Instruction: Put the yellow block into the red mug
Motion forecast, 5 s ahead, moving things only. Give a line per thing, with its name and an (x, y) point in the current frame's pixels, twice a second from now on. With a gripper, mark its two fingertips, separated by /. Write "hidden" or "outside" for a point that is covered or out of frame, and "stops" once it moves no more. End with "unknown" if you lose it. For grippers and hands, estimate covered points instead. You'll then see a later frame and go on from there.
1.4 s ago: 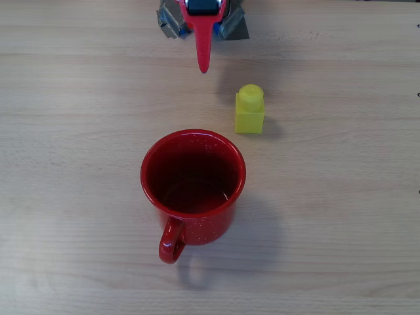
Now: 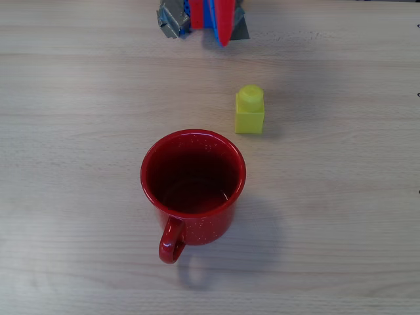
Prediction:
yellow block: (250, 110) (250, 110) (250, 110) (250, 110) (250, 110) (250, 110) (249, 105) (227, 64) (210, 62) (198, 118) (196, 153)
red and blue gripper: (224, 44)/(223, 45) (242, 65)/(241, 64) (255, 87)/(252, 81) (260, 112)/(254, 95) (265, 137)/(256, 108) (255, 136)/(250, 109) (251, 121)/(249, 104) (228, 82)/(227, 72) (209, 82)/(209, 73) (198, 138)/(198, 123) (196, 174)/(196, 154)

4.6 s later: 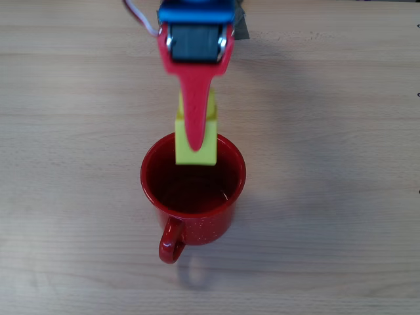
yellow block: (196, 129) (196, 159) (178, 187) stops
red and blue gripper: (196, 149)/(196, 133) (196, 180)/(196, 159) (190, 199)/(190, 201) (180, 199)/(180, 201) (182, 144)/(183, 145) (186, 101)/(187, 101) (193, 74)/(194, 76) (200, 47)/(201, 51) (203, 65)/(203, 67) (204, 77)/(204, 78) (204, 78)/(204, 79)

